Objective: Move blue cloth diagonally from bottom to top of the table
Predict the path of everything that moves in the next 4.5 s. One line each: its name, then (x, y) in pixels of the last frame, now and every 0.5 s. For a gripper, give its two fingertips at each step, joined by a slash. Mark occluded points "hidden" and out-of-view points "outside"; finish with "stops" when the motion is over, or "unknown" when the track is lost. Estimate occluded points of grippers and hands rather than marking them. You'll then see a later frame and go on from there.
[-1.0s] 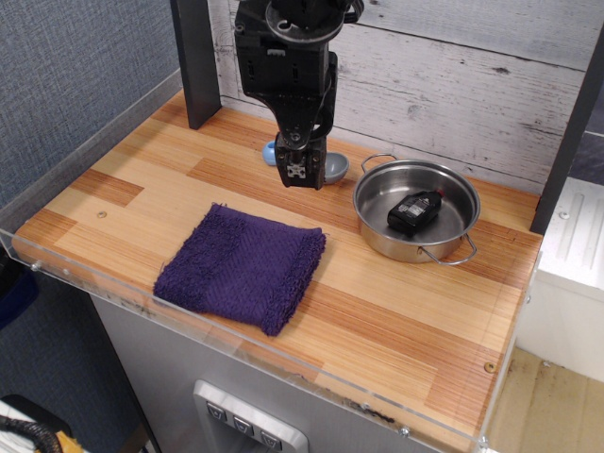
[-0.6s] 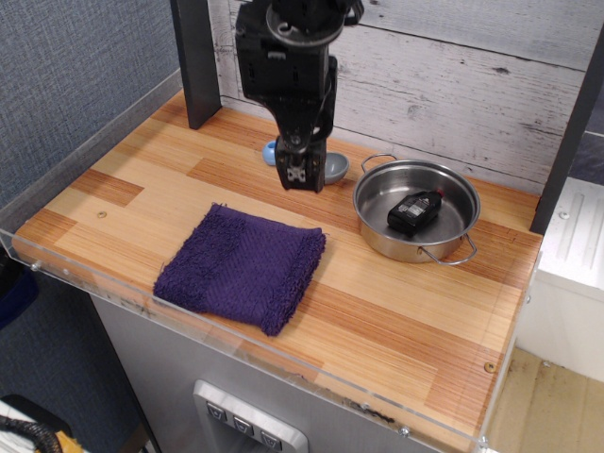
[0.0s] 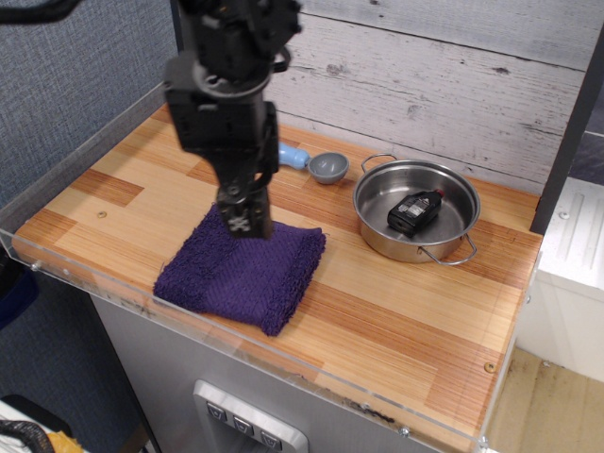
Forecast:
dark purple-blue cloth: (243, 267) (243, 267) (243, 267) (243, 267) (238, 260) (223, 238) (199, 201) (182, 177) (178, 174) (171, 176)
black robot gripper: (248, 238)/(252, 233) (225, 264)/(228, 260) (233, 282)/(237, 277) (240, 292)/(244, 286) (237, 285)/(241, 279) (224, 260)/(227, 255) (202, 218)/(205, 214) (185, 192)/(188, 187) (182, 190)/(185, 185) (171, 186)/(174, 181)

